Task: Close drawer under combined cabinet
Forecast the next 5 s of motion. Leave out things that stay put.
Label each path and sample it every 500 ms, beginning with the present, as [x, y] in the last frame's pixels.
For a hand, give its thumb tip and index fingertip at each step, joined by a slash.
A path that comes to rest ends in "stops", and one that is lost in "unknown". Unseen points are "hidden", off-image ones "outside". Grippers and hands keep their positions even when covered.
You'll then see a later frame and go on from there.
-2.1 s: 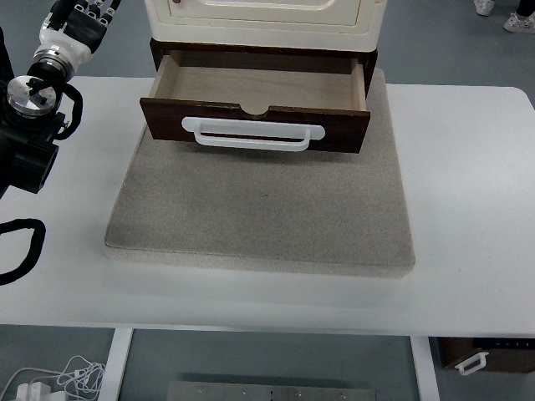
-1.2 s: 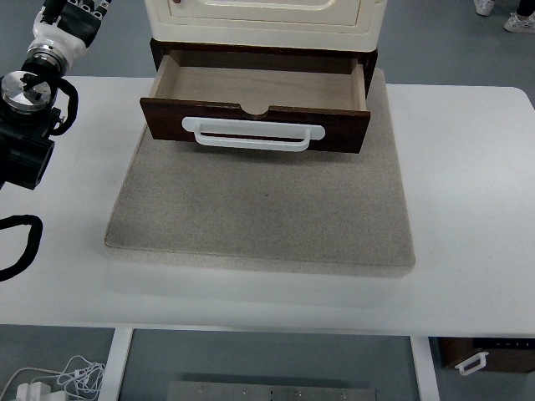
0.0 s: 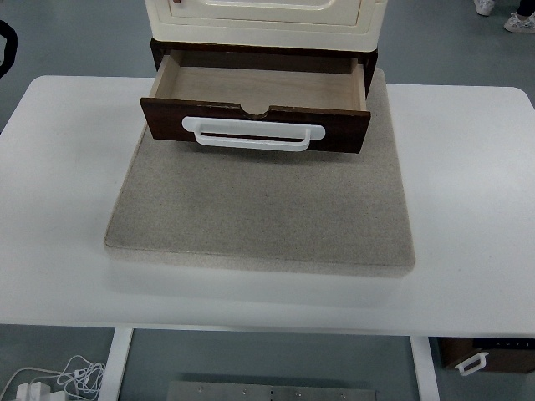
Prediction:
dark wooden drawer with white handle: [256, 104] [256, 104] [256, 104] [256, 104] [256, 104] [256, 104] [256, 104] [256, 103] [257, 100] [259, 96] [260, 89]
black and white five-fingered robot hand: outside outside outside [372, 3]/[393, 0] [368, 149]/[415, 72] [327, 227]/[385, 158] [279, 244]/[329, 192] [254, 241]/[300, 195] [247, 217]/[288, 174] [240, 195]/[276, 153] [238, 180]/[267, 134]

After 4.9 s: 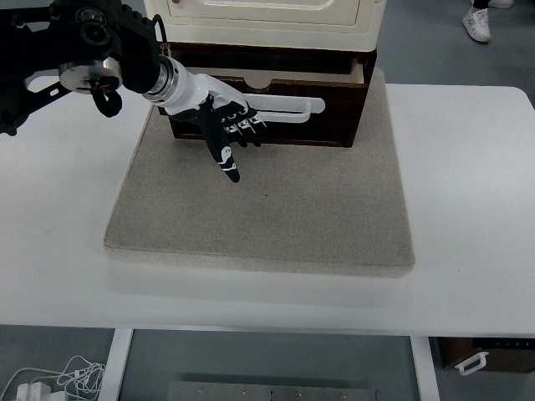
dark wooden drawer with white handle: [260, 89] [262, 85] [262, 82] stops
black and white five-fingered robot hand: [237, 181]/[267, 136] [244, 172]/[272, 122] [243, 161]/[267, 112] [242, 150]/[262, 102] [267, 137]/[295, 84] [297, 122]/[336, 64] [327, 108]/[376, 45] [364, 7]/[393, 0] outside outside outside

